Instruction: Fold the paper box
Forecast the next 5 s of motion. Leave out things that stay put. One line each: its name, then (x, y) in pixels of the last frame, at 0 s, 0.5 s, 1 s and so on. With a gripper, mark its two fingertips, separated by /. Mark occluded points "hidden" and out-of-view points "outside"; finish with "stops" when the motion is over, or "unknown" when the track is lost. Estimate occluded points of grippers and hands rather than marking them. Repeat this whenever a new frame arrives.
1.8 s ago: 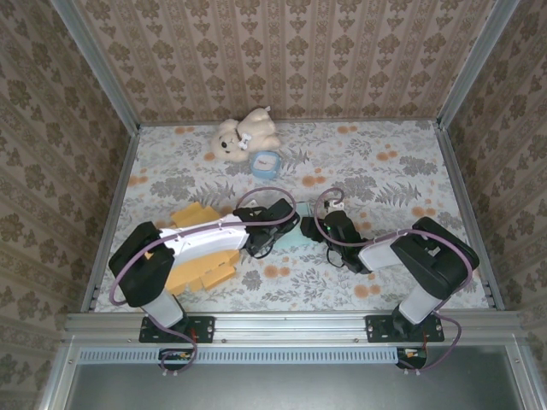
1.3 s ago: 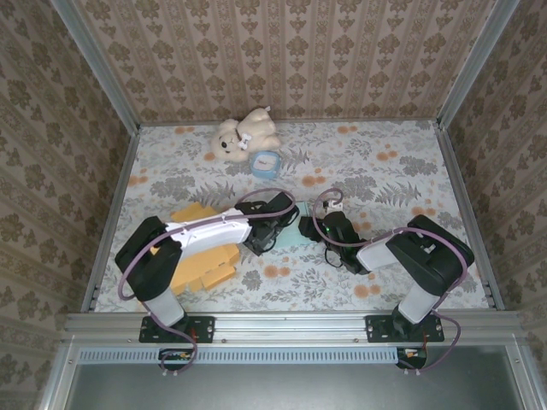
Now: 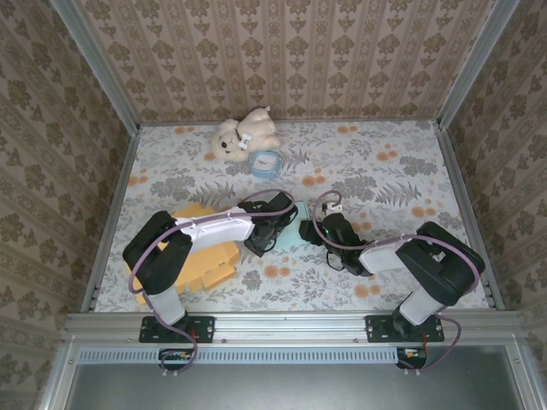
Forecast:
robot's right gripper: (303, 223)/(318, 224) (308, 234)/(323, 233) (305, 238)/(320, 237) (305, 230)/(321, 228) (298, 235)/(312, 233) (299, 235)/(312, 233) (301, 234)/(314, 232) (301, 234)/(314, 232) stops

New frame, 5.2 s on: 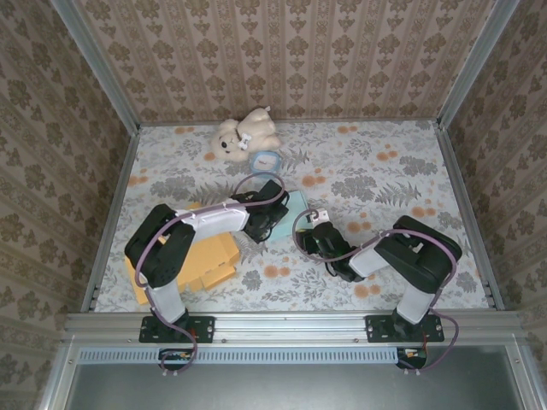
light blue paper box: (285, 216) (284, 212) (283, 211) (284, 220) (284, 220) (284, 220) (284, 220) (287, 220) (291, 219) (295, 222) (297, 223)
robot's left gripper: (260, 234)/(277, 215) (260, 229)/(277, 210) (259, 227)/(277, 209) (256, 234)/(280, 220) (254, 202)/(277, 195) (267, 197)/(289, 194) (275, 199)/(294, 198) (286, 193)/(302, 191) (284, 198)/(301, 196) (276, 208)/(294, 205) (272, 227)/(291, 225)
robot's right gripper: (301, 231)/(314, 227) (298, 223)/(313, 218) (299, 217)/(314, 213) (308, 215)/(322, 216) (314, 213)/(317, 214) (311, 214)/(313, 215) (309, 211)/(311, 212) (310, 209)/(312, 210) (312, 208)/(314, 209) (321, 218)/(324, 218) (325, 241)/(328, 242)

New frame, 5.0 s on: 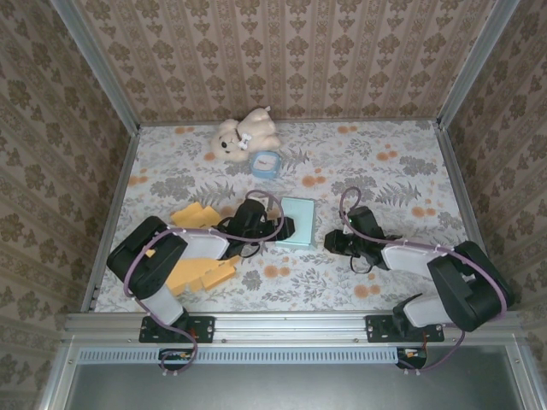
light blue paper box: (297, 223) (297, 223) (296, 223) (295, 222) (294, 220) (293, 220) (292, 220) (291, 220) (292, 219) (295, 217) (306, 215)
robot's left gripper: (272, 227)/(291, 225) (274, 230)/(294, 229) (276, 233)/(296, 233) (278, 235)/(299, 234) (276, 231)/(298, 228) (267, 226)/(290, 224) (258, 232)/(283, 229) (265, 247)/(286, 240) (273, 246)/(293, 238) (272, 237)/(293, 229) (278, 224)/(300, 218)
robot's right gripper: (325, 242)/(328, 242) (319, 248)/(322, 248) (316, 247)/(319, 247) (309, 245)/(312, 246) (306, 243)/(309, 244) (307, 245)/(311, 246) (316, 220)/(333, 219) (299, 190)/(317, 186) (292, 192)/(308, 189) (295, 201)/(310, 198) (312, 208)/(324, 207)

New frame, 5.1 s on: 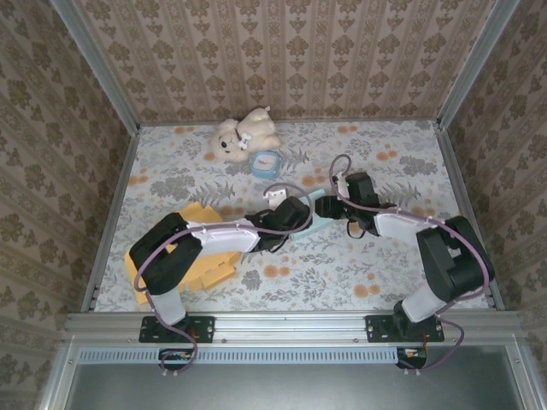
light blue paper box: (309, 214) (337, 192) (352, 189) stops
yellow paper box blank: (185, 255) (185, 255) (185, 255) (185, 255) (185, 255) (185, 255) (185, 255) (185, 255) (185, 255) (184, 257) (209, 249)
robot's left gripper: (281, 219)/(304, 213) (309, 190)/(331, 185) (327, 183)/(348, 179) (320, 182)/(341, 177) (251, 190)/(275, 184) (177, 237)/(199, 225) (169, 246)/(191, 234) stops
robot's right gripper: (316, 205)/(329, 205) (347, 186)/(361, 189) (365, 177)/(379, 183) (371, 176)/(386, 184) (339, 184)/(355, 187) (267, 227)/(279, 224) (239, 234)/(248, 232) (231, 242)/(238, 239) (226, 251)/(233, 248) (228, 251)/(232, 249) (240, 245)/(240, 245)

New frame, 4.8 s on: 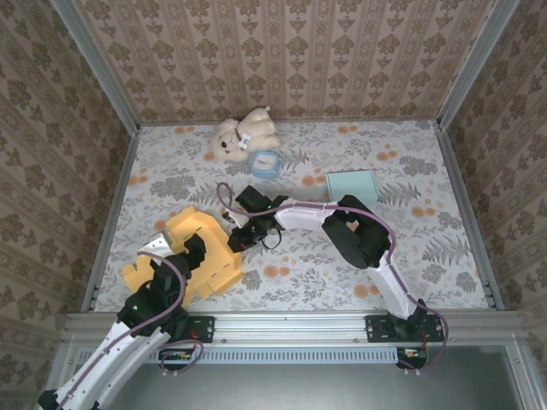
yellow paper box blank: (185, 259) (245, 233) (296, 216) (304, 230) (304, 237) stops
robot's left gripper: (169, 247)/(192, 235) (177, 243)/(199, 233) (193, 232)/(214, 224) (225, 204)/(250, 209) (245, 198)/(269, 209) (250, 194)/(275, 204) (240, 196)/(265, 202) (266, 225)/(287, 232) (257, 219)/(280, 222) (257, 224)/(281, 225) (271, 220)/(292, 220)
robot's right gripper: (231, 250)/(231, 250) (261, 210)/(261, 209) (329, 188)/(329, 187) (318, 196)/(318, 195) (317, 195)/(317, 194) (314, 201)/(314, 200) (321, 198)/(321, 198) stops

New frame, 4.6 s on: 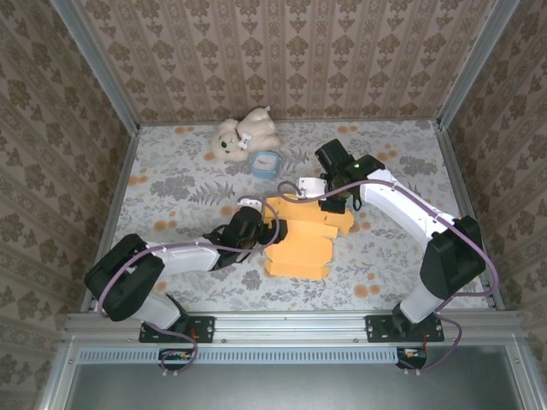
robot's left gripper: (258, 222)/(282, 223) (274, 221)/(295, 221) (277, 223)/(298, 222) (245, 221)/(267, 227) (220, 230)/(243, 233) (224, 232)/(247, 237) (233, 232)/(254, 237) (245, 229)/(261, 234) (257, 228)/(269, 233) (260, 226)/(270, 230) (263, 222)/(270, 225)
robot's right gripper: (322, 201)/(322, 201) (324, 199)/(324, 198) (325, 203)/(325, 203) (317, 195)/(317, 195) (299, 198)/(299, 198) stops

